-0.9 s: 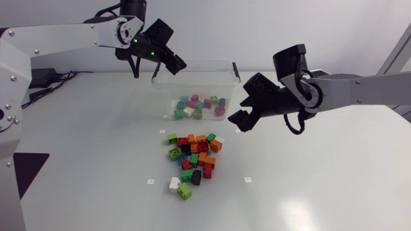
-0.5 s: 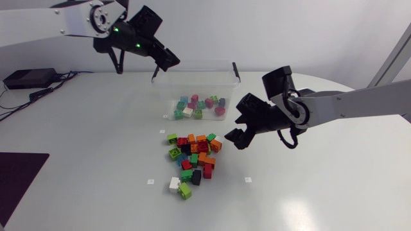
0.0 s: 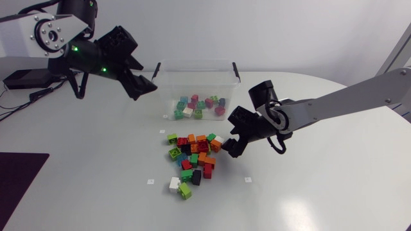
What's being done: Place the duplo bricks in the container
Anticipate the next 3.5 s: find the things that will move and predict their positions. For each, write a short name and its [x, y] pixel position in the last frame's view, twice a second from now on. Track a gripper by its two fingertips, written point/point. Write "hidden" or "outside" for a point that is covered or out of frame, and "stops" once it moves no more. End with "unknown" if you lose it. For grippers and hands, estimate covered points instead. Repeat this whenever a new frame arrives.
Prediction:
white duplo brick: [219, 141] [222, 139] [224, 137] [228, 132] [237, 112] [238, 79] [228, 64] [217, 67]
lime green duplo brick: [172, 139] [172, 139] [172, 139] [172, 139] [172, 139] [173, 139] [170, 130] [168, 109]
robot's left gripper: [144, 71]/[157, 93] [135, 96]/[145, 119] [140, 111]/[147, 134] [159, 134]/[162, 155] [170, 128]/[174, 147] [176, 141]/[178, 148] [174, 134]/[175, 139] [173, 111]/[174, 117]
robot's right gripper: [221, 151]/[231, 136] [218, 147]/[228, 133] [219, 146]/[223, 140] [228, 137]/[230, 133] [237, 121]/[240, 117] [235, 87]/[239, 83] [225, 71]/[229, 68] [215, 73]/[219, 70]

